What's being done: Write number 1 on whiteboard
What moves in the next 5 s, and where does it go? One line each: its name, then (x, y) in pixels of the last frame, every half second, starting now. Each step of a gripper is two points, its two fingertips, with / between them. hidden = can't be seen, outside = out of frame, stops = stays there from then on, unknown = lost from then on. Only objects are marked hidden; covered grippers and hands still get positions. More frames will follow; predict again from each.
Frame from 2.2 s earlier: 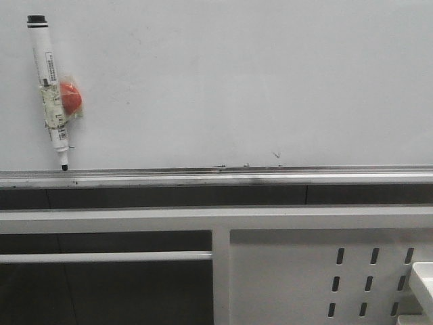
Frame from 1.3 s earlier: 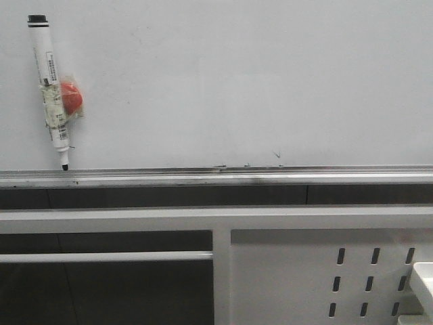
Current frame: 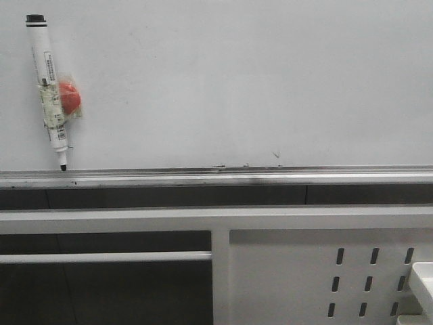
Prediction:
white marker with taped red magnet: (53, 93) (53, 93) (53, 93) (53, 93) (53, 93) (54, 93) (61, 97) (110, 133) (151, 162) (174, 157) (194, 136)
robot's left gripper: outside outside outside/(10, 100) (22, 129)/(51, 132) (39, 171)/(70, 176) (55, 138)/(85, 139) (71, 136)/(79, 136) (124, 175)/(130, 180) (127, 224)/(131, 235) (173, 185)/(176, 197) (190, 143)/(193, 155)
robot's right gripper: outside outside outside outside outside outside outside outside (275, 52)/(304, 27) (249, 37)/(283, 11) (241, 74)/(272, 42)

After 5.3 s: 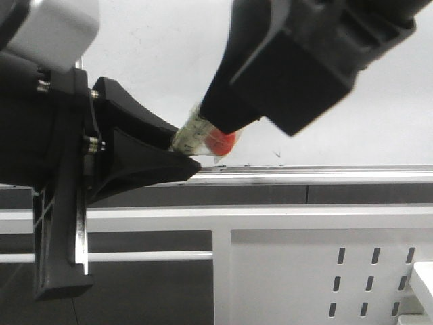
white marker with taped red magnet: (207, 124) (204, 126) (225, 23) (256, 12) (288, 1) hidden hidden hidden (267, 56) (271, 65) (279, 80)
robot's left gripper: (188, 148)/(191, 160) (183, 124)/(196, 159) (96, 26)/(151, 41) outside outside outside outside outside outside outside (65, 37)/(84, 77)
robot's right gripper: (256, 62)/(264, 53) (255, 63)/(262, 55) outside outside outside outside outside outside outside (306, 11)/(317, 8) (330, 41)/(342, 37)

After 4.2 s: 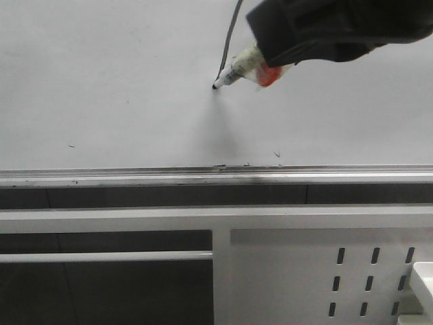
white marker with taped red magnet: (267, 56) (274, 71) (276, 83) (252, 81) (228, 79) (198, 76) (145, 71) (91, 66) (75, 62) (85, 57) (87, 57)
robot's left gripper: outside outside (120, 79)/(136, 139) (181, 82)/(199, 136) (191, 94)/(208, 138) (194, 98)/(199, 110) (84, 81)/(92, 81) (63, 100)/(72, 99) (82, 99)/(90, 98) (82, 80)/(122, 85) (35, 134)/(78, 137)
robot's right gripper: (322, 15)/(333, 11) outside (334, 14)/(346, 11) (290, 5)/(303, 3) outside outside outside outside stops

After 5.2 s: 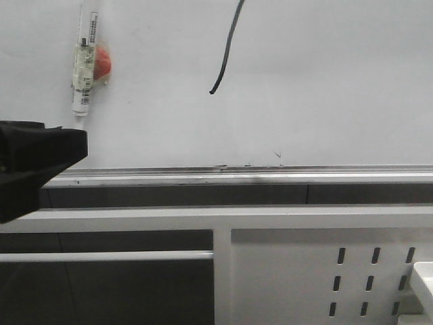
robot's left gripper: (46, 136)/(78, 141) (76, 144)/(76, 144) (83, 146)/(83, 146) (194, 81)/(194, 81) outside outside stops

